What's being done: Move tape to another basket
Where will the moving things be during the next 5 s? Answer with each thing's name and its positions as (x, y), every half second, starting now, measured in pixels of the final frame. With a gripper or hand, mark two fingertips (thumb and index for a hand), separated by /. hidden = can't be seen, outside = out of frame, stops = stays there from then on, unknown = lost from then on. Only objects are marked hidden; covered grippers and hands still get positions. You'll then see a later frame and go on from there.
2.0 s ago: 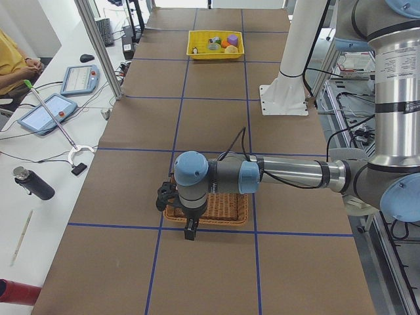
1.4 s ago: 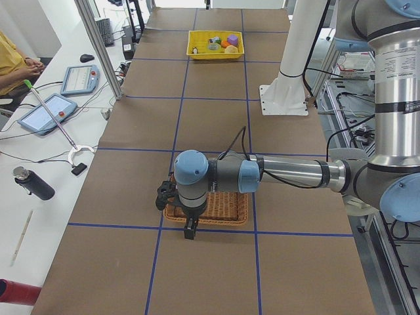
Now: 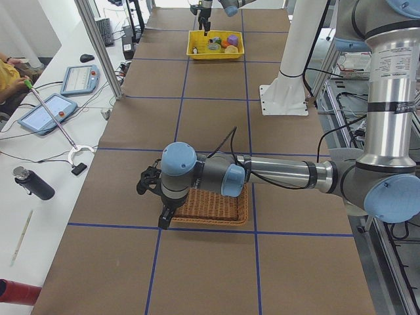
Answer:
yellow tape roll: (214, 47) (214, 47) (214, 47) (214, 47) (213, 44) (208, 36) (199, 34) (197, 43) (196, 54) (197, 63) (202, 70)
human hand on the left: (26, 77)/(30, 80) (23, 77)/(27, 79) (25, 72)/(29, 74) (28, 67)/(33, 67) (30, 63)/(35, 63) (31, 63)/(36, 63) (33, 63)/(38, 64) (33, 62)/(38, 63) stops
human hand on the right: (19, 60)/(23, 64) outside outside outside (22, 57)/(27, 59) (22, 58)/(27, 60) (23, 58)/(28, 60) (24, 57)/(29, 59) (25, 55)/(31, 58) stops
robot's left gripper: (166, 225)/(177, 202) (166, 224)/(177, 202) (166, 225)/(177, 202) (167, 225)/(178, 202) (167, 225)/(178, 202) (165, 222)/(177, 200) (155, 209)/(169, 189) (149, 178)/(165, 160) (156, 134)/(170, 118) (173, 102)/(184, 86) (183, 89)/(194, 73)
robot's right gripper: (205, 38)/(200, 32) (209, 45)/(204, 39) (212, 50)/(207, 45) (211, 51)/(208, 49) (210, 47)/(208, 46) (205, 37)/(204, 36) (196, 35)/(195, 34) (190, 40)/(189, 40) (190, 53)/(189, 53) (195, 66)/(194, 65) (200, 73)/(199, 72)

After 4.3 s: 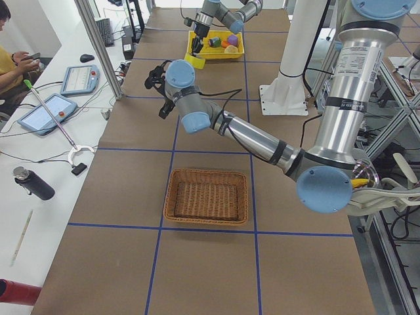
yellow tape roll: (195, 61) (200, 68) (205, 75) (208, 79) hidden hidden hidden hidden hidden hidden hidden
human hand on the left: (32, 60)/(39, 62) (32, 60)/(38, 61) (31, 59)/(37, 60) (36, 60)/(42, 61) (44, 60)/(49, 62) (46, 54)/(51, 59) (47, 52)/(51, 58) (44, 53)/(48, 59) (39, 57)/(42, 62) (33, 62)/(36, 67) (27, 66)/(30, 71)
human hand on the right: (26, 54)/(31, 57) (26, 54)/(31, 56) (26, 54)/(31, 56) (31, 51)/(37, 53) (42, 42)/(48, 47) (53, 27)/(60, 34) (55, 25)/(61, 32) (50, 31)/(56, 36) (43, 39)/(49, 38) outside outside
robot's left gripper: (168, 111)/(180, 94) (181, 91)/(192, 75) (187, 88)/(197, 72) (190, 87)/(201, 71) (193, 87)/(203, 71) (194, 87)/(205, 72) (195, 87)/(206, 72) (197, 86)/(206, 74) (198, 85)/(204, 76) (198, 86)/(204, 77) (197, 90)/(203, 80)
robot's right gripper: (193, 62)/(192, 61) (199, 71)/(198, 70) (202, 77)/(200, 77) (204, 80)/(202, 79) (203, 81)/(202, 80) (203, 80)/(202, 80) (203, 80)/(202, 79) (203, 79)/(201, 78) (206, 76)/(200, 76) (208, 73)/(202, 73) (206, 69)/(201, 68)

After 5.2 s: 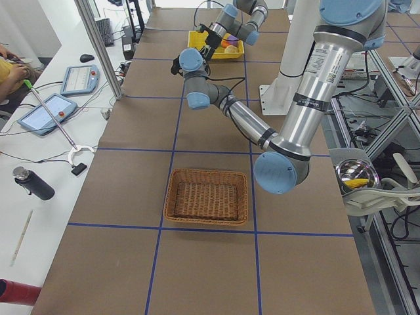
yellow tape roll: hidden hidden hidden (184, 131) (188, 153) (192, 175) (192, 189) (191, 199) (190, 209) (189, 213) (189, 213)
human hand on the left: (24, 68)/(28, 72) (19, 67)/(23, 72) (14, 66)/(17, 71) (11, 66)/(14, 71) (16, 69)/(19, 75) (21, 72)/(25, 78) (26, 71)/(30, 76) (31, 67)/(36, 72) (37, 63)/(42, 68) (33, 66)/(36, 73) (24, 74)/(22, 82)
robot's left gripper: (197, 91)/(203, 82) (194, 100)/(199, 90) (185, 119)/(189, 109) (182, 155)/(184, 143) (188, 191)/(190, 178) (190, 193)/(192, 181) (186, 191)/(190, 175) (169, 179)/(176, 162) (142, 190)/(157, 173) (124, 221)/(143, 205) (151, 240)/(164, 219)
robot's right gripper: (199, 67)/(195, 65) (181, 53)/(180, 47) (178, 39)/(177, 33) (184, 25)/(181, 18) (192, 15)/(188, 9) stops

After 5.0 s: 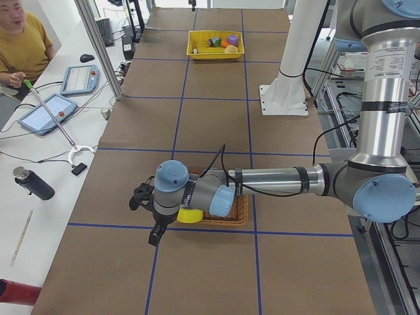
human hand on the left: (24, 75)/(21, 83) (29, 77)/(26, 85) (33, 78)/(31, 86) (37, 74)/(37, 81) (40, 70)/(42, 76) (38, 67)/(41, 72) (34, 63)/(37, 68) (32, 64)/(34, 68) (33, 73)/(33, 81) (34, 79)/(32, 89) (35, 78)/(33, 89)
robot's left gripper: (154, 241)/(166, 219) (177, 248)/(183, 224) (183, 245)/(188, 220) (181, 235)/(187, 210) (185, 233)/(191, 208) (187, 234)/(193, 210) (189, 235)/(194, 211) (190, 236)/(195, 212) (194, 239)/(198, 214) stops
robot's right gripper: (193, 15)/(189, 9) (194, 14)/(191, 8) (196, 12)/(193, 6) (200, 11)/(197, 5) (204, 10)/(203, 4) (207, 10)/(205, 4) stops

